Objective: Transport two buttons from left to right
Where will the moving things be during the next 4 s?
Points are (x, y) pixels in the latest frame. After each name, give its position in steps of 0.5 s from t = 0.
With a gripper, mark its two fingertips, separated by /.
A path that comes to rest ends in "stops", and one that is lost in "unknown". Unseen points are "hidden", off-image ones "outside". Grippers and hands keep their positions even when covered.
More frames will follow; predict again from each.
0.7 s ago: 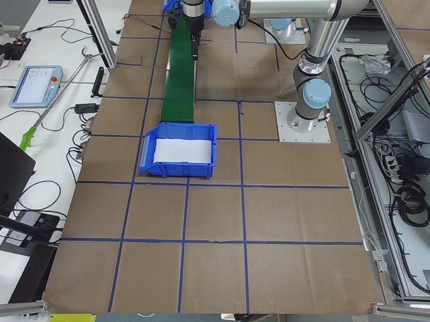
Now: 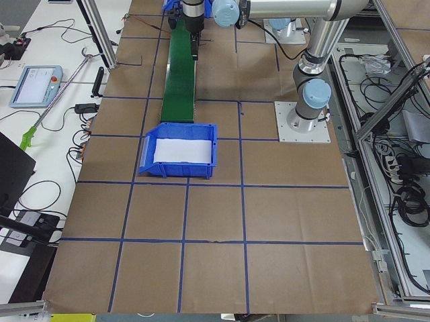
robot's right gripper: outside (186, 0)/outside outside outside outside outside outside outside outside

